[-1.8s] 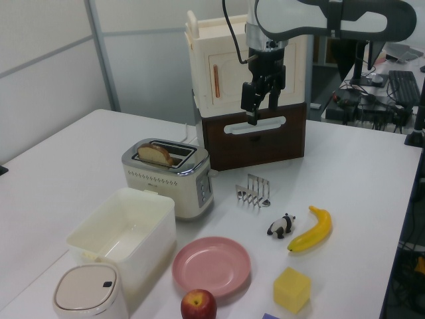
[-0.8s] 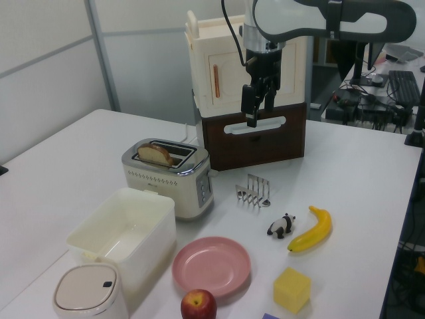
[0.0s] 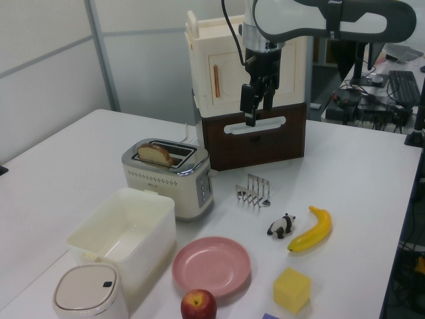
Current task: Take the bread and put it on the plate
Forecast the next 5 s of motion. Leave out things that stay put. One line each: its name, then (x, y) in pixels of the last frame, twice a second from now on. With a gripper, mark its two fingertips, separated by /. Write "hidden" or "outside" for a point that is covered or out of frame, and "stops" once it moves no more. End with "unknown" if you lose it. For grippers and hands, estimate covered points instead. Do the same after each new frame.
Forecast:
gripper: (267, 110)/(251, 125) (247, 109)/(230, 124) (209, 123)/(196, 142) (203, 128)/(182, 145) (196, 129)/(173, 142) (190, 134)/(168, 148) (189, 138)/(166, 152) (183, 136)/(161, 149) (179, 138)/(157, 151) (178, 141)/(156, 155) (176, 145)/(157, 157)

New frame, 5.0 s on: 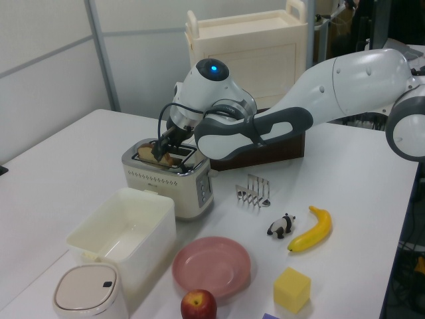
slice of bread: (157, 169) (159, 167) (157, 150) (166, 131) (191, 144) (216, 181) (229, 209) (225, 218) (221, 222) (222, 228) (220, 229)
gripper: (175, 145)/(158, 158) (168, 153)/(165, 155) (165, 141)/(163, 143) (174, 112)/(172, 114) (195, 119)/(193, 121) (217, 160)/(215, 162) (227, 191)/(225, 193) (221, 198)/(220, 201) (218, 203)/(216, 205) (218, 208)/(216, 211) (215, 211)/(213, 214)

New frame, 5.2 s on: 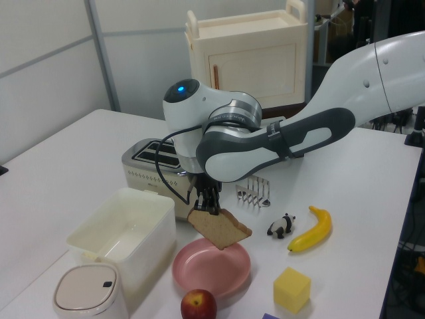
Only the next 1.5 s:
slice of bread: (219, 227) (218, 228) (200, 244) (207, 270)
gripper: (214, 210)/(213, 212) (215, 209)/(214, 213) (219, 194)/(209, 220) (220, 192)/(209, 220)

